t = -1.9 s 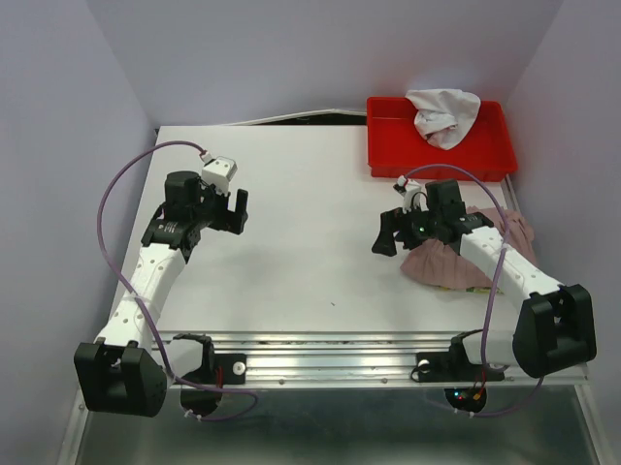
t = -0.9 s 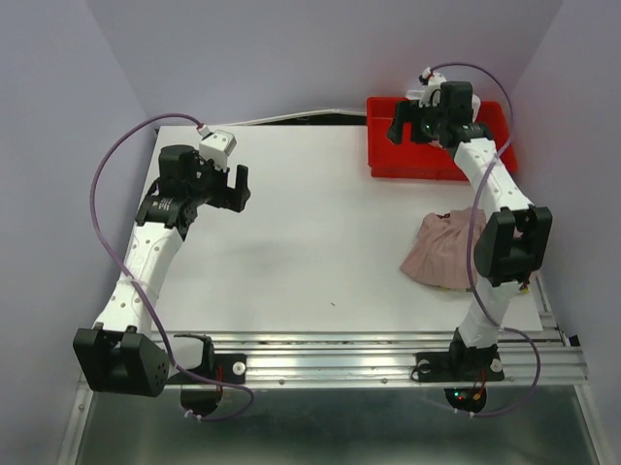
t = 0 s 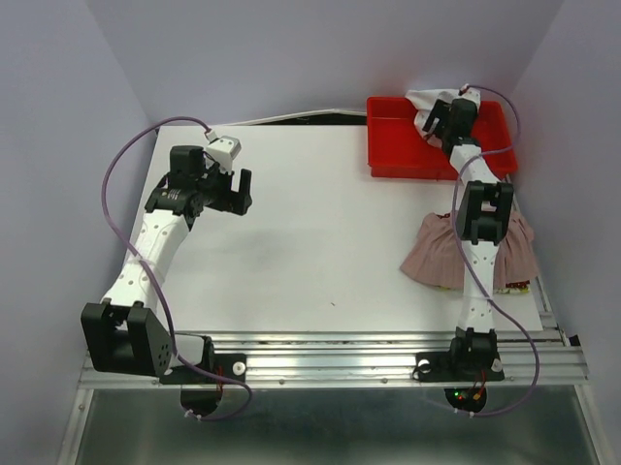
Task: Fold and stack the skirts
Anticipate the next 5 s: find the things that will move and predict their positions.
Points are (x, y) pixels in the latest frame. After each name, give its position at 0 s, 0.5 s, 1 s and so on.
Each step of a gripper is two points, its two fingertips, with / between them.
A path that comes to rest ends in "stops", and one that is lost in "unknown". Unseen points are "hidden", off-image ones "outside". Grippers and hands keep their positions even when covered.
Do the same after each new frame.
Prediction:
white skirt: (443, 115) (448, 65) (405, 28) (342, 157) (321, 219) (323, 220) (324, 222) (298, 230) (284, 235) stops
robot's left gripper: (221, 192)/(251, 201) (221, 189)/(251, 197) (205, 176)/(237, 184) (202, 180)/(234, 192) (233, 217)/(255, 236) (289, 242)/(301, 266) (306, 250)/(306, 250) (240, 231)/(241, 234) (222, 229)/(231, 245) (272, 260)/(279, 284) (271, 281)/(272, 283)
robot's right gripper: (432, 121)/(455, 129) (439, 102)/(442, 102) (430, 8)/(435, 7) (332, 172)/(335, 171) (337, 213)/(339, 211) (340, 224)/(352, 220) (349, 219)/(368, 212) (355, 220)/(368, 217) (344, 239)/(355, 238) (334, 257)/(341, 258) (345, 243)/(345, 243)

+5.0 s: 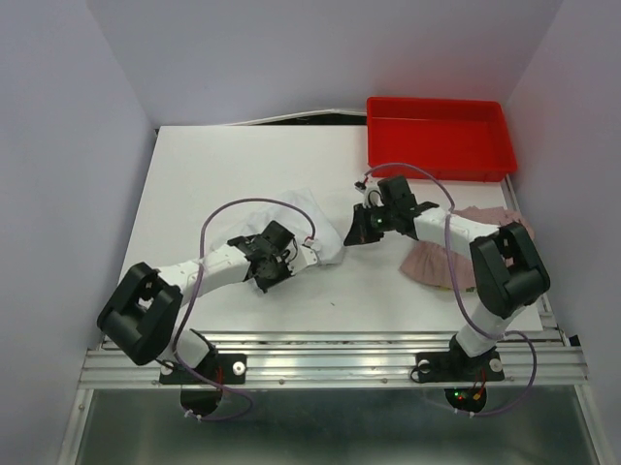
white skirt: (280, 235) (284, 243) (277, 244) (272, 242) (272, 242) (307, 272) (311, 275) stops
robot's left gripper: (271, 281)/(272, 283) (260, 285)/(260, 285) (248, 249)/(248, 249) (247, 247)/(247, 247) (247, 247)/(247, 247) (247, 258)/(247, 258) (241, 214)/(247, 224) (260, 257)/(263, 271) (261, 258)/(262, 268) (256, 264)/(257, 275) (255, 266)/(255, 266)
robot's right gripper: (345, 243)/(345, 243) (367, 237)/(374, 233) (349, 272)/(357, 251) (327, 282)/(329, 259) (330, 258)/(330, 257) (343, 250)/(343, 249) (355, 259)/(355, 258) (351, 271)/(353, 262) (357, 269)/(360, 257) (357, 271)/(361, 255) (360, 266)/(363, 256)

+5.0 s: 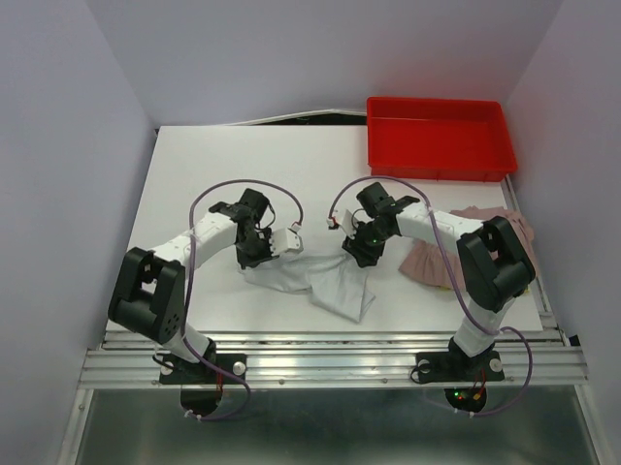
white skirt: (312, 277) (312, 274) (310, 271) (310, 271) (310, 270) (310, 181) (300, 206) (296, 184) (300, 193) (300, 228) (292, 247)
robot's left gripper: (255, 266)/(255, 266) (258, 248)/(258, 248) (256, 222)/(261, 234) (264, 223)/(266, 238) (262, 237)/(262, 237) (242, 151)/(242, 151) (277, 188)/(277, 188) (225, 155)/(225, 155) (222, 171)/(222, 171) (218, 207)/(218, 207) (227, 216)/(227, 216)
robot's right gripper: (360, 266)/(363, 256) (362, 260)/(363, 256) (362, 262)/(363, 260) (362, 263)/(363, 261) (364, 261)/(364, 260) (375, 158)/(376, 156) (353, 170)/(354, 169) (381, 140)/(382, 138) (381, 148)/(382, 147) (378, 189)/(378, 188) (347, 208)/(347, 207)

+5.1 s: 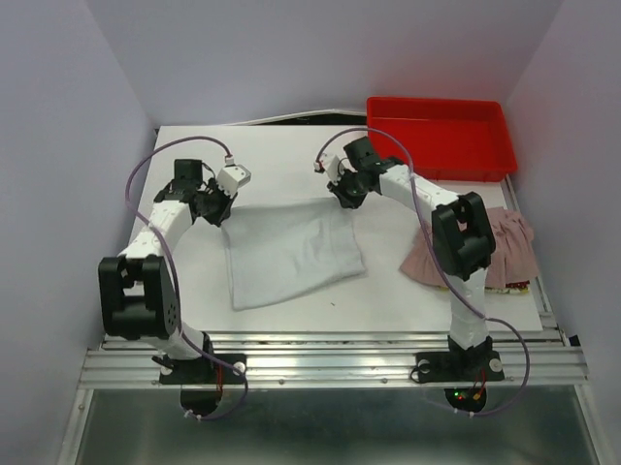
white skirt: (290, 251) (285, 230) (284, 228) (284, 228) (284, 228) (284, 228) (295, 238) (304, 241) (310, 248) (311, 264) (311, 264)
robot's left gripper: (228, 214)/(228, 214) (216, 186)/(229, 194) (245, 240)/(249, 248) (249, 267)/(253, 276) (249, 269)/(253, 281) (254, 278)/(257, 290) (249, 289)/(250, 296) (252, 289)/(252, 289) (250, 278)/(250, 278) (249, 281)/(249, 281) (252, 249)/(252, 249)
robot's right gripper: (344, 204)/(345, 203) (330, 177)/(348, 157) (364, 242)/(368, 227) (355, 262)/(356, 246) (349, 263)/(347, 253) (346, 257)/(346, 257) (355, 272)/(355, 272) (360, 276)/(360, 276) (368, 272)/(368, 272) (371, 276)/(371, 276) (371, 243)/(371, 243)

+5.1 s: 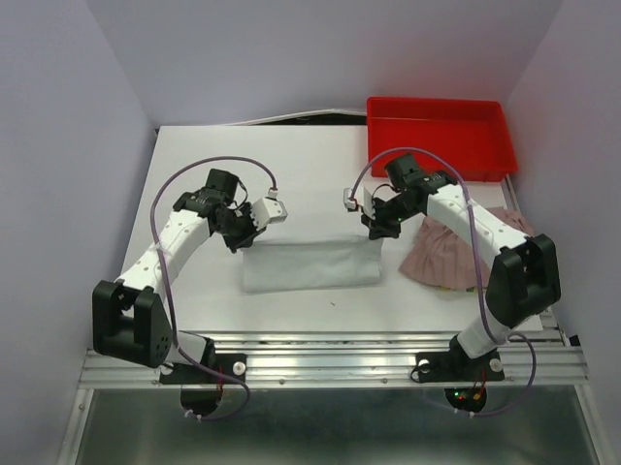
white skirt: (311, 264) (311, 261) (312, 262) (310, 261) (295, 249) (288, 249) (288, 249) (288, 249) (288, 249) (286, 252) (290, 264)
robot's left gripper: (251, 244)/(251, 244) (248, 240)/(254, 254) (250, 228)/(256, 238) (264, 263)/(266, 266) (254, 198)/(263, 206) (260, 193)/(279, 218) (283, 257)/(296, 288) (305, 293)/(309, 324) (303, 287)/(308, 314) (307, 300)/(307, 300) (306, 314)/(306, 314)
robot's right gripper: (370, 238)/(370, 238) (367, 246)/(368, 234) (365, 231)/(368, 221) (365, 250)/(367, 246) (338, 278)/(342, 275) (325, 259)/(333, 256) (322, 264)/(332, 262) (322, 275)/(330, 275) (325, 278)/(327, 278) (323, 283)/(328, 284) (318, 221)/(325, 220)

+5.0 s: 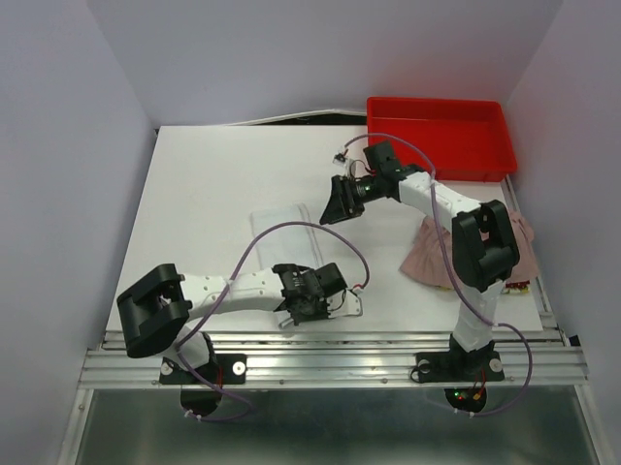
white skirt: (289, 264) (295, 269) (300, 273) (303, 276) (303, 281) (303, 289) stops
robot's left gripper: (305, 313)/(305, 313) (317, 305)/(317, 305) (315, 282)/(315, 282) (315, 294)/(315, 294) (314, 303)/(314, 303) (303, 267)/(303, 267) (303, 262)/(303, 262) (309, 267)/(309, 267) (313, 295)/(313, 295) (314, 296)/(314, 296) (307, 279)/(307, 279)
robot's right gripper: (320, 224)/(327, 224) (283, 252)/(288, 251) (292, 296)/(296, 296) (275, 265)/(281, 260) (280, 246)/(287, 240) (289, 263)/(290, 263) (290, 265)/(291, 265) (291, 263)/(291, 263) (287, 253)/(287, 253) (282, 259)/(283, 258) (280, 237)/(282, 236)

